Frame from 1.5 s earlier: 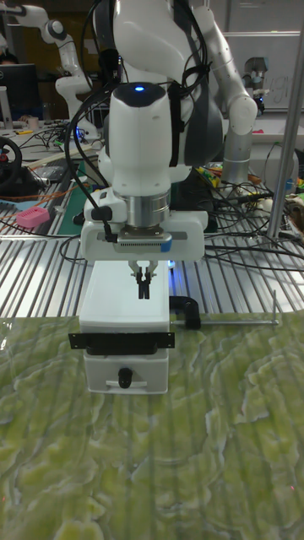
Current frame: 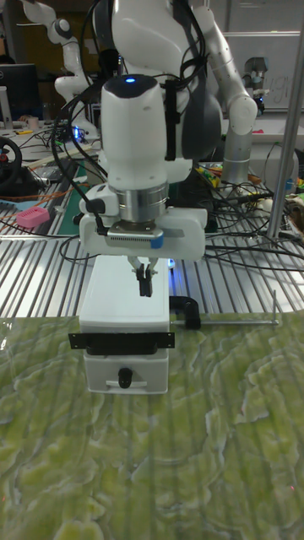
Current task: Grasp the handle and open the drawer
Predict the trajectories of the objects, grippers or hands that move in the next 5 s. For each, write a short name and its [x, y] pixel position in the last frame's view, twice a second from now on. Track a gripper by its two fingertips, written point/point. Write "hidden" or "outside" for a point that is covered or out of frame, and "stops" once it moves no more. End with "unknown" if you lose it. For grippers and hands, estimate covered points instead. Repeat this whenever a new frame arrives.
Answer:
robot gripper: [143, 296]/[149, 296] [139, 296]/[145, 297] [135, 297]/[141, 298] [129, 299]/[134, 300] [112, 303]/[117, 305] [92, 308]/[97, 310] [72, 313]/[77, 315] [69, 316]/[73, 319] [67, 320]/[69, 323] [65, 323]/[66, 326] [64, 325]/[65, 329]

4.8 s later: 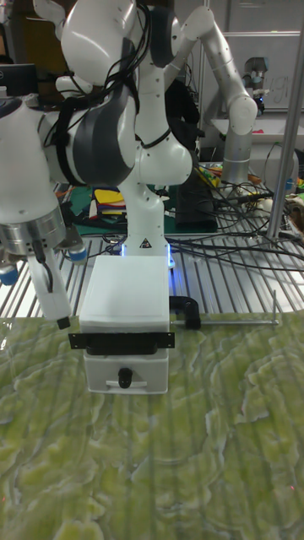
robot gripper: [64, 324]/[65, 328] [65, 328]/[65, 331] [67, 331]/[66, 335] [68, 334]/[66, 338] [69, 335]/[66, 339] [69, 336]/[67, 340] [70, 336]/[68, 341] [71, 335]/[69, 341] [70, 331]/[67, 343] [70, 326]/[66, 344] [69, 322]/[65, 346]

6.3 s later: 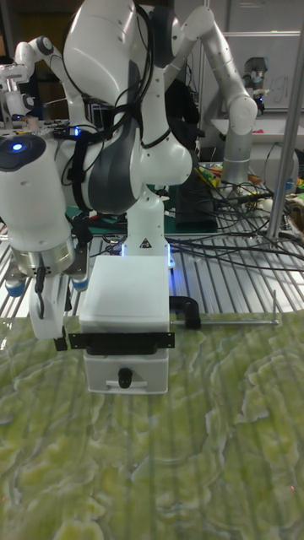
robot gripper: [67, 310]/[62, 350] [70, 313]/[65, 350] [72, 315]/[68, 351] [74, 318]/[70, 353] [75, 324]/[72, 360] [74, 326]/[70, 364] [73, 327]/[69, 365] [74, 328]/[70, 367] [74, 329]/[70, 368] [74, 333]/[70, 365] [74, 340]/[71, 360]

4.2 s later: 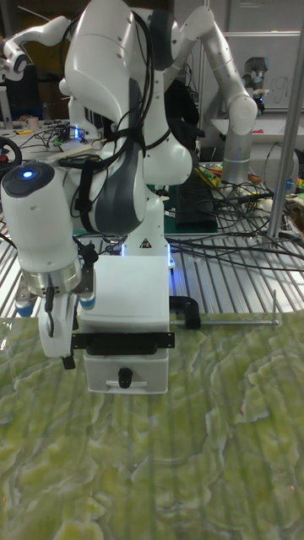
white drawer with black handle: [123, 340] [123, 341] [124, 341] [124, 342] [124, 342] [123, 344] [123, 346] [123, 348] [122, 350] [122, 351] [121, 353]
robot gripper: [74, 329]/[70, 368] [74, 336]/[71, 363] [74, 343]/[72, 357] [74, 348]/[72, 353] [73, 347]/[72, 353] [71, 351]/[70, 356] [70, 354]/[68, 359] [70, 357]/[68, 363] [69, 360]/[67, 365] [67, 362]/[66, 367] [67, 365]/[65, 371]

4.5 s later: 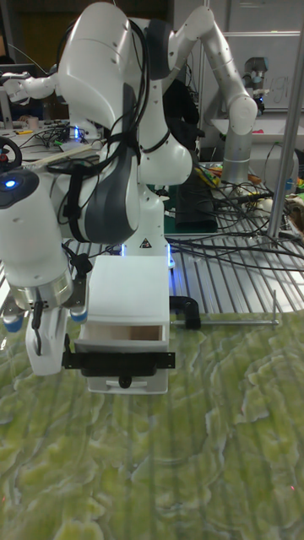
white drawer with black handle: [122, 351] [121, 353] [121, 355] [121, 356] [120, 358] [120, 359] [119, 360] [122, 360] stops
robot gripper: [67, 362]/[66, 367] [67, 365]/[65, 371] [66, 369]/[64, 374] [65, 372]/[63, 377] [63, 374]/[61, 379] [62, 376]/[60, 382] [61, 378]/[58, 383] [64, 379]/[62, 384] stops

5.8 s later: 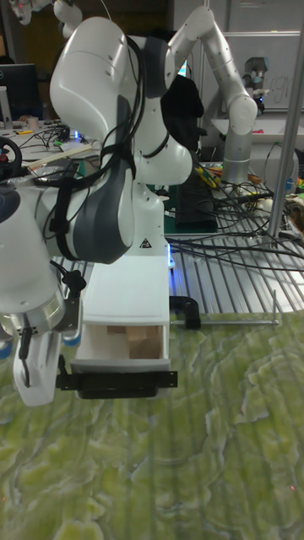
white drawer with black handle: [121, 362] [120, 367] [120, 367] [120, 368] [120, 368] stops
robot gripper: [63, 384]/[60, 389] [59, 391]/[57, 397] [60, 389]/[56, 400] [60, 386]/[55, 404] [61, 383]/[55, 409] [62, 380]/[54, 413] [62, 377]/[53, 417] [63, 374]/[53, 421] [61, 365]/[51, 415] [54, 347]/[49, 394] [47, 328]/[47, 373]

